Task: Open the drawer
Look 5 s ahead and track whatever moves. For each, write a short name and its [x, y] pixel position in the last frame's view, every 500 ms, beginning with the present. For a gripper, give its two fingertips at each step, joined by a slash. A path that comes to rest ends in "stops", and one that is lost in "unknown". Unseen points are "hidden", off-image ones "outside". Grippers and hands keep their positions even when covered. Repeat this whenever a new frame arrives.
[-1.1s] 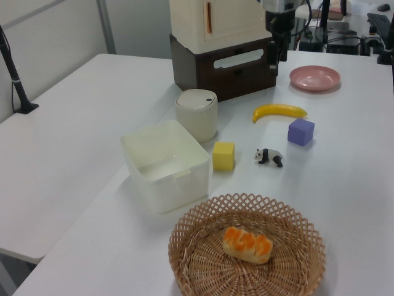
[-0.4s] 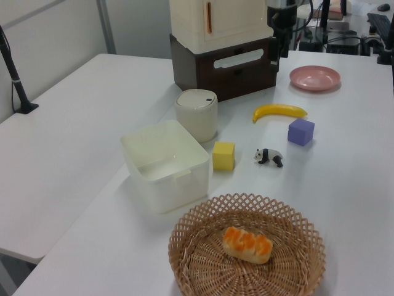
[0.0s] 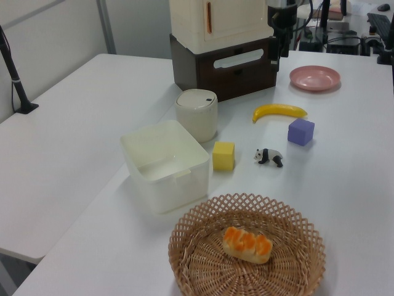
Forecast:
gripper: [284, 57]/[275, 70] [284, 57]/[276, 71] [284, 58]/[276, 71] [285, 58]/[276, 71] [285, 58]/[277, 71] [286, 59]/[277, 73] [286, 60]/[277, 73] [285, 60]/[276, 73] [275, 55]/[274, 67] [259, 48]/[265, 63] [242, 54]/[246, 70]

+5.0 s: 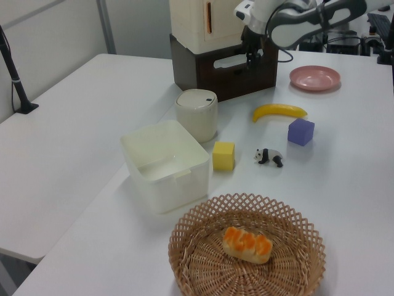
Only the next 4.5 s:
dark brown drawer with white handle: [238, 61] [238, 61] [238, 61] [238, 62] [239, 62] [241, 64] [243, 66] [247, 68] stops
gripper: [242, 54]/[246, 70] [239, 57]/[242, 67] [240, 60]/[242, 67] [241, 62]/[243, 68] [247, 61]/[249, 66] [252, 63]/[254, 67] [257, 66]/[258, 70] [268, 69]/[270, 73] [276, 82]/[278, 86] [276, 74]/[275, 80]

